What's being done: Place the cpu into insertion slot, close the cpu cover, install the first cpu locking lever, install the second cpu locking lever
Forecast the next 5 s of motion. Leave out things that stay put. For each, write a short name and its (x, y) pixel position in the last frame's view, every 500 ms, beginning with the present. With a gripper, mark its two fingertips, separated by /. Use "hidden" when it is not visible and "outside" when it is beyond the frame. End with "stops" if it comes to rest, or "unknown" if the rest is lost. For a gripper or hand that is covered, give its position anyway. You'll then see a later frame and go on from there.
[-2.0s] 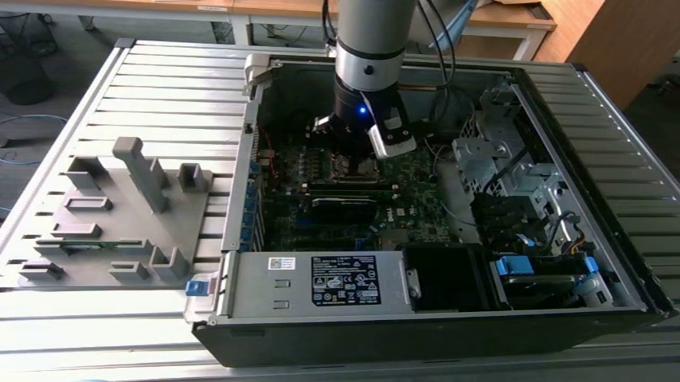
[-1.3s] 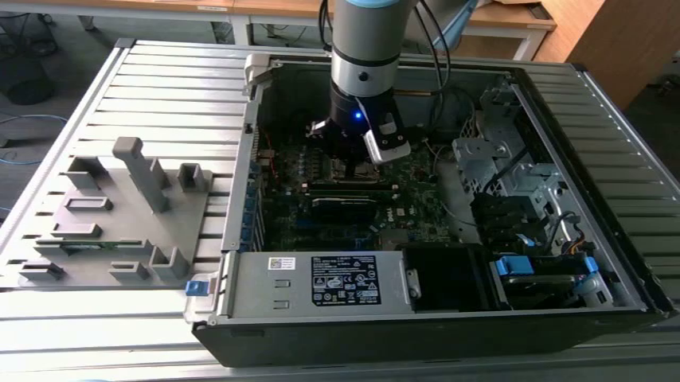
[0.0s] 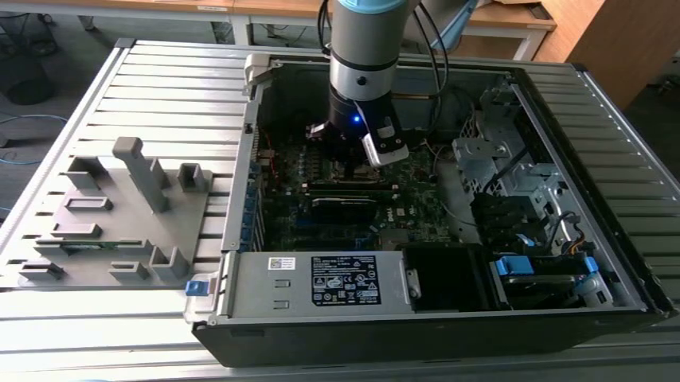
gripper: (353, 177)/(353, 177) (353, 177)/(353, 177) (351, 177)/(351, 177) (347, 178)/(347, 178) (345, 178)/(345, 178) (344, 179)/(344, 179) (344, 180)/(343, 180) (341, 182)/(340, 182) (334, 185)/(334, 185) stops

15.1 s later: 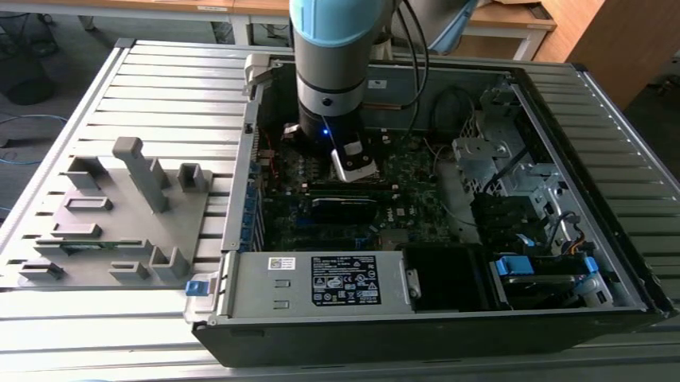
metal CPU locking lever: (325, 171) (326, 171) (326, 170) (327, 170) (328, 170) (330, 169) (331, 169) (333, 169) (335, 169) stops
gripper: (331, 170)/(331, 170) (331, 168)/(331, 168) (331, 166)/(331, 166) (331, 166)/(331, 166) (332, 166)/(331, 166) (334, 166)/(333, 166) (337, 166)/(336, 166) (337, 165)/(337, 165) (337, 163)/(337, 163) (341, 162)/(341, 162) (348, 162)/(347, 162)

